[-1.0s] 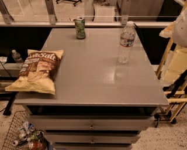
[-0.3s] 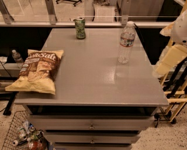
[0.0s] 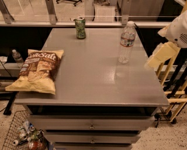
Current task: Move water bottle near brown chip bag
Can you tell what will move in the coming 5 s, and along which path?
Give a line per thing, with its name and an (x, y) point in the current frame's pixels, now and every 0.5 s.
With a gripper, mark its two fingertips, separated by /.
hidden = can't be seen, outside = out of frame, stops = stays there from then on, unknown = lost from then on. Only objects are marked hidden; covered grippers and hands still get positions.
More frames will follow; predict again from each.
clear plastic water bottle: (127, 43) (127, 43) (127, 43) (127, 43) (127, 43) (124, 41) (120, 37) (118, 37) (112, 38) (96, 40) (83, 43)
robot gripper with yellow fingers: (147, 67)/(159, 33) (137, 59)/(154, 31) (129, 54)/(148, 30) (122, 52)/(140, 30) (117, 48)/(131, 31) (117, 41)/(125, 29) (113, 36)/(120, 25) (111, 36)/(118, 26) (105, 37)/(112, 26) (89, 39)/(95, 27) (76, 42)/(82, 30)

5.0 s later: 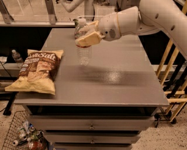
clear plastic water bottle: (83, 43) (75, 49) (67, 57) (66, 59) (66, 60) (66, 61) (65, 61) (65, 61) stops
robot gripper with yellow fingers: (76, 42)/(82, 30) (67, 49)/(73, 36) (60, 56)/(66, 42) (58, 58)/(65, 44) (58, 60)/(65, 46) (58, 61)/(65, 47) (57, 61)/(64, 47) (56, 62)/(64, 45) (58, 73)/(66, 39) (62, 73)/(70, 39) (73, 74)/(82, 38)

